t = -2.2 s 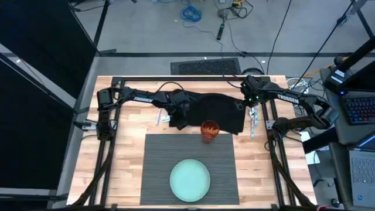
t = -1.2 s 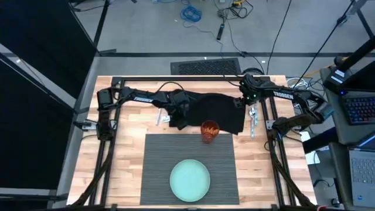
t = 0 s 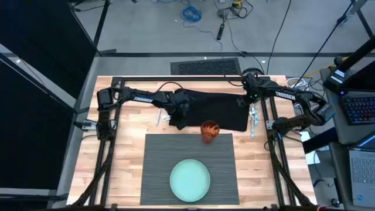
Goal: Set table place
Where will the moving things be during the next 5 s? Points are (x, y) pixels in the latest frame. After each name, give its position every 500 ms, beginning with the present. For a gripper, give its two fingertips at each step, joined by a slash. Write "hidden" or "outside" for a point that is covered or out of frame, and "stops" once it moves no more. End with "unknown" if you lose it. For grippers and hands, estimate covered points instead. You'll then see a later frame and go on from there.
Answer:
right gripper: (238, 104)/(241, 107) (238, 107)/(242, 110) (236, 110)/(241, 114) (234, 114)/(239, 119) (233, 119)/(238, 125) (231, 127)/(236, 132) (233, 127)/(237, 132) (234, 126)/(239, 131) (236, 125)/(240, 130) (236, 123)/(240, 128) (237, 122)/(240, 126)

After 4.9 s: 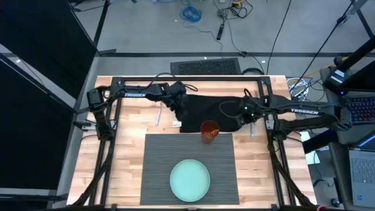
left gripper: (178, 119)/(183, 118) (179, 113)/(185, 111) (180, 107)/(186, 105) (187, 101)/(194, 99) (193, 99)/(203, 97) (188, 100)/(199, 98) (185, 99)/(196, 96) (185, 100)/(196, 98) (185, 103)/(195, 100) (185, 100)/(195, 97) (181, 91)/(191, 88)

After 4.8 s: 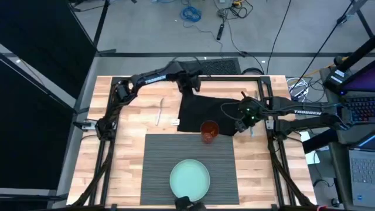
black cloth napkin: (210, 114) (206, 114) (203, 113) (199, 113) (191, 113) (188, 113) stops
left gripper: (185, 96)/(196, 93) (176, 84)/(183, 81) (174, 83)/(181, 80) (159, 70)/(167, 65) (155, 69)/(163, 64) (156, 69)/(163, 64) (156, 68)/(163, 63) (155, 70)/(162, 64) stops
right gripper: (236, 127)/(240, 131) (231, 125)/(235, 129) (220, 116)/(223, 119) (202, 113)/(205, 116) (189, 116)/(192, 119) (184, 111)/(189, 114) (179, 100)/(186, 104) (190, 104)/(199, 107) (187, 113)/(196, 115) (185, 112)/(192, 115) (180, 104)/(186, 108)

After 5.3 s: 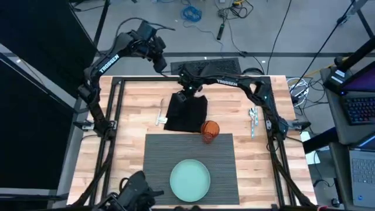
left gripper: (158, 73)/(166, 67) (159, 73)/(167, 68) (160, 75)/(168, 69) (160, 84)/(168, 79) (162, 104)/(171, 101) (169, 121)/(177, 119) (169, 130)/(176, 128) (169, 135)/(175, 133) stops
right gripper: (178, 98)/(183, 102) (173, 97)/(179, 101) (171, 93)/(178, 96) (182, 84)/(189, 87) (199, 80)/(205, 84) (199, 87)/(205, 91) (197, 89)/(202, 93) (195, 91)/(200, 96) stops

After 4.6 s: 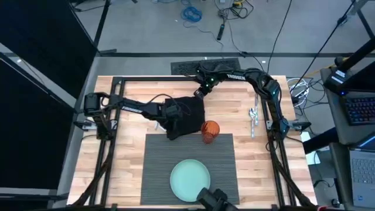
left gripper: (170, 135)/(175, 133) (170, 135)/(175, 133) (170, 135)/(175, 133) (169, 134)/(175, 132) (165, 123)/(172, 120) (165, 118)/(171, 116) (165, 118)/(171, 115) (164, 115)/(170, 112) (162, 104)/(168, 100) (161, 100)/(168, 95) (160, 101)/(167, 95)
right gripper: (195, 96)/(200, 99) (197, 92)/(201, 96) (198, 90)/(203, 94) (201, 93)/(206, 97) (200, 106)/(206, 110) (198, 115)/(203, 118) (195, 104)/(200, 107) (195, 92)/(200, 96) (197, 89)/(201, 93) stops

